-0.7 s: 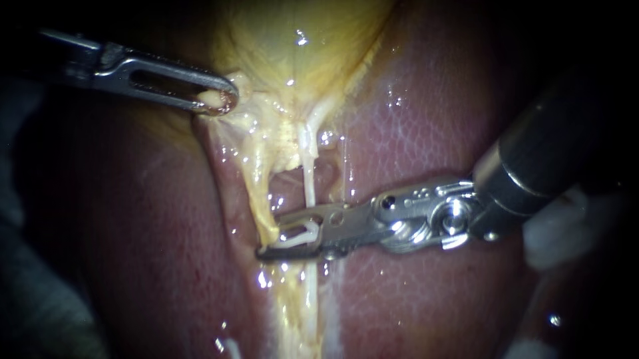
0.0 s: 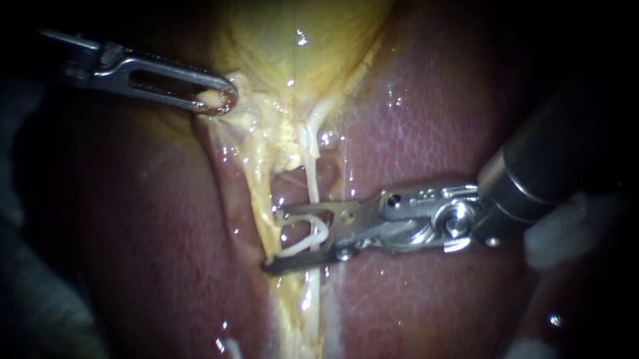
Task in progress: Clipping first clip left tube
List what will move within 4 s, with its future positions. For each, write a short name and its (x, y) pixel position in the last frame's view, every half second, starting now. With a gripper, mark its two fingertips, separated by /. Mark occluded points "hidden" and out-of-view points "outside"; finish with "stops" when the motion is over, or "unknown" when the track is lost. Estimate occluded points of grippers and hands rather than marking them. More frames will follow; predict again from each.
white surgical clip: (303, 234) (303, 233) (298, 241) (289, 255) (263, 262) (252, 270) (253, 274) (254, 278) (256, 281)
right gripper: (276, 214)/(264, 268) (277, 218)/(263, 266) (268, 231)/(258, 273) (252, 249)/(252, 285) (227, 254)/(228, 293) (217, 260)/(216, 302) (218, 267)/(218, 299) (219, 274)/(220, 296) (221, 280)/(222, 293)

